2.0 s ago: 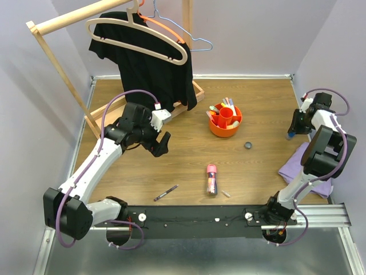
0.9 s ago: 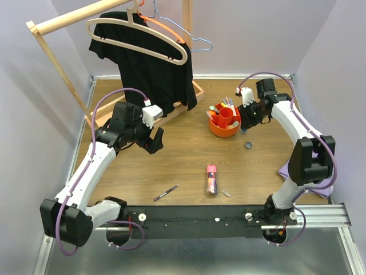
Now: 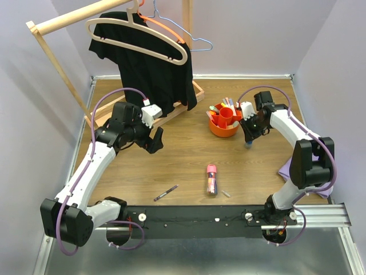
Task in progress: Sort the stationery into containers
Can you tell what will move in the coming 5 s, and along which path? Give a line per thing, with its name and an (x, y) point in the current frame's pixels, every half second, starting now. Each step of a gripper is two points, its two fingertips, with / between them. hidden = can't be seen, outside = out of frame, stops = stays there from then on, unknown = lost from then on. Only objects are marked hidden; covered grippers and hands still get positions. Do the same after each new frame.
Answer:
blue glue stick: (249, 142) (249, 142) (249, 145) (248, 147) (249, 129) (244, 117) (236, 118) (236, 120) (236, 123) hidden hidden
round grey cap: (248, 146) (248, 146) (248, 148) (247, 149) (249, 132) (243, 120) (235, 121) (234, 123) (233, 125) hidden hidden
robot's left gripper: (149, 134)/(163, 145) (150, 133)/(163, 145) (150, 134)/(164, 145) (151, 134)/(164, 145) (152, 129)/(165, 140) (152, 126)/(166, 137) (153, 126)/(166, 137) (153, 125)/(166, 135) (153, 126)/(166, 136) (151, 128)/(164, 138) (147, 132)/(161, 142)
robot's right gripper: (246, 140)/(250, 138) (247, 139)/(250, 136) (246, 146)/(250, 143) (246, 146)/(250, 144) (249, 121)/(253, 119) (241, 113)/(245, 111) (233, 116)/(237, 114) (233, 120)/(237, 118) (234, 119)/(241, 116) (221, 144)/(235, 141) (203, 158)/(219, 159)

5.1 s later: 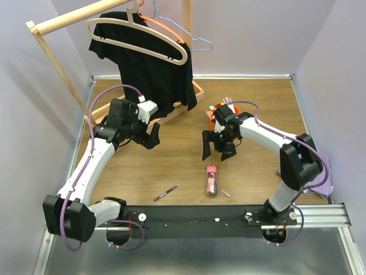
pink-capped tube of pens: (212, 180) (212, 180) (211, 176) (209, 166) (215, 130) (221, 116) (226, 109) (224, 109) (225, 109) hidden (230, 117)
robot's left gripper: (145, 131)/(159, 141) (142, 132)/(157, 141) (142, 134)/(157, 143) (141, 133)/(156, 142) (143, 123)/(158, 132) (145, 120)/(160, 130) (146, 121)/(160, 131) (146, 122)/(160, 131) (146, 122)/(160, 132) (150, 132)/(163, 144) (157, 157)/(161, 174)
robot's right gripper: (203, 159)/(220, 160) (205, 169)/(222, 169) (207, 175)/(218, 175) (199, 158)/(208, 157) (210, 118)/(219, 114) (219, 99)/(229, 96) (224, 93)/(233, 91) (221, 94)/(231, 92) (225, 97)/(234, 96) (227, 108)/(236, 107) (224, 106)/(240, 103)

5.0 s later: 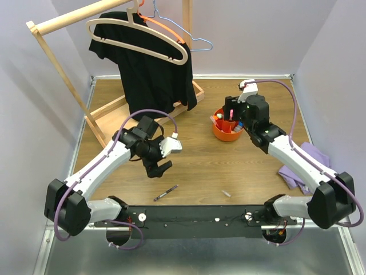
purple pen: (166, 192) (166, 192) (166, 192) (166, 192) (166, 191) (171, 188) (180, 184) (182, 170) (189, 137) (193, 119) (196, 116)
robot's left gripper: (157, 159)/(161, 176) (160, 171)/(163, 183) (160, 183)/(161, 193) (161, 187)/(161, 196) (164, 191)/(164, 194) (166, 190)/(166, 190) (177, 186)/(177, 187) (178, 178)/(178, 178) (185, 139)/(185, 139) (193, 122)/(194, 122) (196, 119)/(196, 119)
robot's right gripper: (224, 107)/(240, 104) (233, 114)/(250, 111) (236, 117)/(252, 114) (236, 118)/(251, 115) (236, 121)/(252, 117) (232, 130)/(247, 123) (232, 180)/(233, 168) (221, 171)/(224, 158) (204, 129)/(211, 122) (198, 113)/(205, 109) (197, 107)/(202, 104)

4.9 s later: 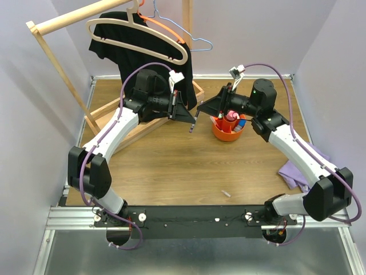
purple pen: (196, 117) (197, 113) (198, 111) (198, 110) (197, 111) (189, 117) (177, 127) (172, 129) (171, 129) stops
robot's left gripper: (195, 120)/(196, 120) (196, 116)/(197, 116) (198, 114)/(198, 114) (201, 116)/(202, 116) (203, 116)/(204, 116) (191, 124)/(192, 124) (179, 135)/(179, 135) (174, 136)/(175, 136) (173, 136)/(174, 136) stops
robot's right gripper: (198, 107)/(202, 104) (197, 108)/(200, 106) (197, 105)/(197, 105) (197, 104)/(197, 104) (197, 103)/(197, 103) (214, 133)/(220, 124) (224, 181)/(223, 173) (228, 193)/(227, 185) (226, 196)/(225, 190) (223, 196)/(223, 192) (225, 193)/(225, 192)

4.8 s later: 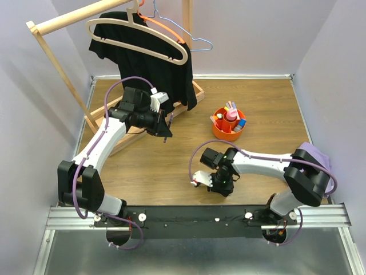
robot's right gripper: (225, 195)/(224, 193) (219, 183)/(218, 182) (211, 175)/(209, 169) (204, 157)/(209, 144) (216, 143)/(228, 148) (210, 134)/(217, 141) (214, 152)/(214, 152) (221, 173)/(221, 173) (220, 174)/(220, 174) (215, 168)/(215, 168) (206, 159)/(216, 163)

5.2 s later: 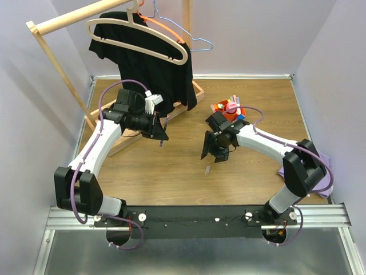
purple pen: (164, 131) (163, 133) (162, 136) (161, 139) (165, 142) (175, 141) (176, 137) (177, 134) (178, 131) (178, 129) (178, 127)
clear pen cap: (208, 170) (207, 171) (206, 171) (203, 149) (197, 110) (192, 104) (192, 108) (188, 107) (184, 107) stops
robot's left gripper: (167, 137)/(168, 138) (167, 138)/(168, 138) (165, 141)/(166, 141) (165, 146)/(165, 147) (167, 146)/(167, 147) (177, 148)/(177, 149) (179, 144)/(179, 145) (181, 141)/(181, 142) (181, 139)/(181, 140) stops
robot's right gripper: (203, 157)/(215, 161) (204, 166)/(212, 168) (206, 170)/(209, 170) (200, 152)/(200, 152) (205, 101)/(205, 101) (191, 103)/(191, 103) (192, 106)/(192, 106) (185, 106)/(185, 105) stops

